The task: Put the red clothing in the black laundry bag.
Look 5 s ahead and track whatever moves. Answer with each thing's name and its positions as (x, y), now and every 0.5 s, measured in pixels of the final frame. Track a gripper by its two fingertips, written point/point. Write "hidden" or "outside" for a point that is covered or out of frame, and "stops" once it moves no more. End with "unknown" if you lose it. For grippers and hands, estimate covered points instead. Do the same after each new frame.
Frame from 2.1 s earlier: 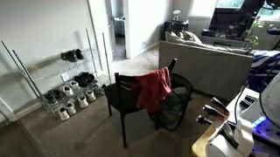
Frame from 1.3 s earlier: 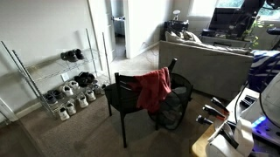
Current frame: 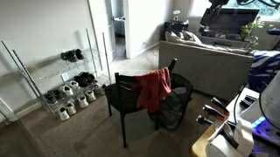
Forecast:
gripper: (208, 26)/(201, 32) (191, 24)/(188, 33) (180, 26)/(182, 36) (178, 26)/(182, 36) (174, 28)/(180, 39) (157, 41)/(166, 50) (146, 53)/(157, 59) (152, 59)/(164, 63) (155, 59)/(166, 62) (154, 64)/(165, 67) (152, 74)/(163, 77)

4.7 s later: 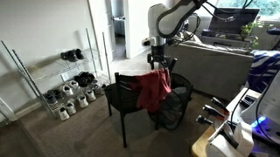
gripper: (153, 69)/(165, 72) (151, 74)/(163, 77) (151, 75)/(163, 77) (153, 74)/(165, 78) (154, 72)/(164, 77) (155, 75)/(158, 76) (155, 79)/(155, 79) (155, 78)/(158, 79) (154, 78)/(162, 81) (155, 78)/(166, 82) (155, 75)/(169, 79)

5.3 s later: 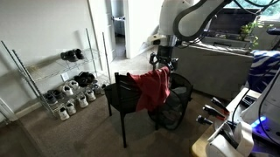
red shirt: (152, 88) (152, 88) (152, 88) (152, 88) (152, 89) (152, 89) (151, 89) (151, 89) (157, 90) (163, 91) (162, 84)
gripper: (155, 71)/(169, 76) (150, 67)/(162, 72) (146, 68)/(157, 71) (152, 75)/(163, 78) (153, 76)/(164, 79) (153, 75)/(165, 79) (153, 74)/(162, 78) (153, 74)/(156, 76) (157, 73)/(160, 75) (167, 74)/(170, 76) (167, 69)/(170, 71)

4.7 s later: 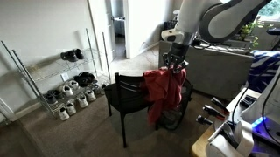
red shirt: (164, 91) (160, 78) (161, 67) (162, 64) (158, 63) (148, 43) (153, 36) (160, 36) (167, 37) (167, 35) (171, 36)
gripper: (168, 74)/(171, 75) (164, 60)/(166, 62) (163, 46)/(164, 48) (165, 44)/(166, 46) (162, 42)/(163, 45) (157, 20)/(156, 22) (163, 11)/(162, 12) (169, 16)/(167, 16) (174, 15)/(172, 14) (175, 13)/(173, 12) (179, 16)/(177, 15)

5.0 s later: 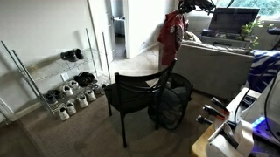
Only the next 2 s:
red shirt: (171, 36) (183, 37) (187, 42) (187, 47) (175, 85)
gripper: (179, 16)/(177, 15) (189, 17)/(186, 17) (192, 21)/(190, 20) (194, 23)/(190, 23) (198, 20)/(189, 19)

